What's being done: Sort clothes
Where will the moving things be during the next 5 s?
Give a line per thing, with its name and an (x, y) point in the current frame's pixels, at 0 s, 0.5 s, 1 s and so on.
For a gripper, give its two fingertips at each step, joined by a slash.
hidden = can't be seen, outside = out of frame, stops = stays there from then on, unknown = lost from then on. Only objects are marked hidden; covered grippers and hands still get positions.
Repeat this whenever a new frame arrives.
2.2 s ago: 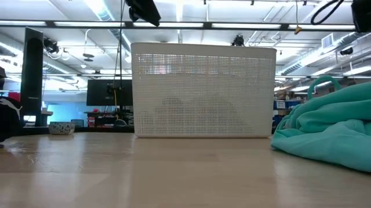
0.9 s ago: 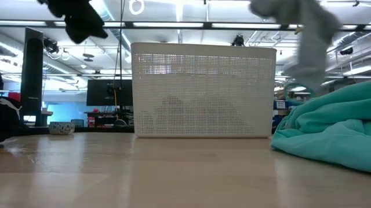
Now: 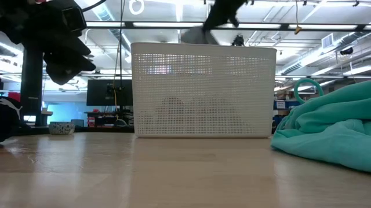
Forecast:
light gray sock: hidden hidden hidden hidden hidden (291, 68) hidden hidden (181, 24) hidden hidden
teal drawstring garment: (333, 127) (333, 127) (333, 127) (330, 127) (315, 126) (298, 115) (272, 84) (238, 55) (245, 75) (242, 80) (242, 80)
robot's left gripper: (94, 67)/(88, 53) (96, 66)/(90, 52) (97, 66)/(91, 53) (97, 65)/(92, 52) (101, 59)/(96, 45) (101, 59)/(95, 45) (101, 63)/(95, 50) (103, 63)/(99, 51) (100, 70)/(96, 60) (100, 71)/(96, 61) (100, 78)/(96, 69)
robot's right gripper: (203, 30)/(204, 31) (212, 40)/(215, 43) (278, 14)/(279, 23) outside (327, 122)/(327, 123) (266, 12)/(266, 12) outside outside (185, 7)/(185, 7) (200, 52)/(201, 53) (220, 34)/(224, 39)

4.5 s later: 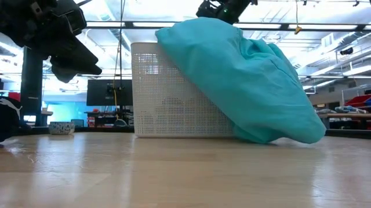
teal drawstring garment: (242, 80) (242, 80) (242, 80) (242, 80) (228, 67) (214, 54) (201, 53) (200, 78) (202, 90) hidden hidden
robot's left gripper: (100, 71)/(96, 61) (100, 78)/(96, 69) (100, 85)/(97, 76) (102, 84)/(99, 75) (103, 82)/(100, 73) (103, 81)/(100, 72) (103, 82)/(100, 73) (103, 82)/(100, 74) (103, 82)/(101, 73) (89, 86)/(85, 79) (30, 94)/(22, 83)
robot's right gripper: (200, 52)/(201, 53) (220, 34)/(224, 39) (265, 15)/(267, 21) (281, 78)/(283, 82) (247, 75)/(247, 77) outside (194, 16)/(194, 16) (197, 49)/(197, 49) (213, 65)/(218, 68) (236, 20)/(240, 28) (262, 35)/(265, 43)

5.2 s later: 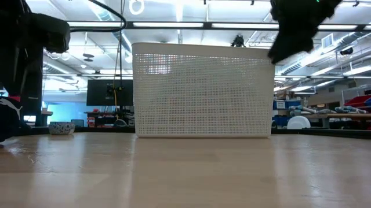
black Puma sock: (7, 118) (12, 96) (28, 76) (87, 68) (146, 60) (193, 53) hidden hidden hidden hidden hidden
robot's left gripper: (16, 95)/(8, 83) outside outside outside outside (203, 47)/(203, 47) (216, 113)/(219, 110) (214, 65)/(217, 59) outside (127, 14)/(124, 5) (108, 49)/(103, 42)
robot's right gripper: (269, 57)/(273, 63) (266, 70)/(271, 78) (262, 58)/(265, 66) (264, 50)/(266, 59) (264, 49)/(266, 59) (265, 49)/(266, 59) (265, 50)/(266, 59) (264, 49)/(266, 58) (265, 52)/(264, 58) (265, 52)/(264, 58) (267, 50)/(266, 58)

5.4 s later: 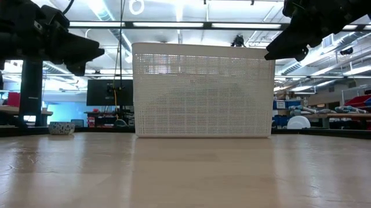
robot's left gripper: (104, 51)/(98, 45) (99, 64)/(94, 58) (97, 62)/(91, 57) (98, 56)/(92, 50) stops
robot's right gripper: (268, 50)/(266, 58) (271, 55)/(269, 63) (271, 56)/(269, 63) (277, 68)/(273, 74) (297, 61)/(288, 71) (296, 60)/(288, 69) (294, 59)/(286, 68) (294, 55)/(288, 63) (285, 61)/(288, 67) stops

